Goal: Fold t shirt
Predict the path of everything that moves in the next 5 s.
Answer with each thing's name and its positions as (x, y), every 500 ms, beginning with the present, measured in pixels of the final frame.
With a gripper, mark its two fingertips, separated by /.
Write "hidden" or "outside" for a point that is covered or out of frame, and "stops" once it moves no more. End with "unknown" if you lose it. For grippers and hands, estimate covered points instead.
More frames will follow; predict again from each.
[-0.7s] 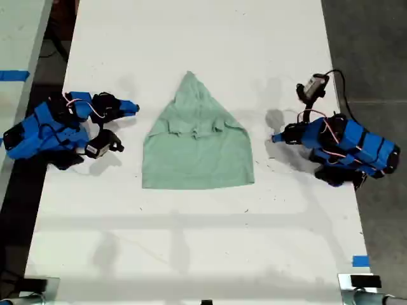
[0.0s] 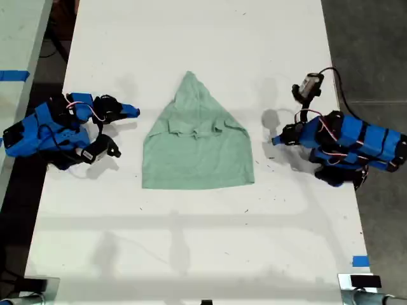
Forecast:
robot's right gripper: (278, 140)/(277, 140) (257, 150)/(245, 151) (253, 151)/(253, 151) (217, 150)/(216, 150) (220, 144)/(206, 150) (264, 142)/(263, 142) (266, 140)/(265, 140) (266, 137)/(265, 137) stops

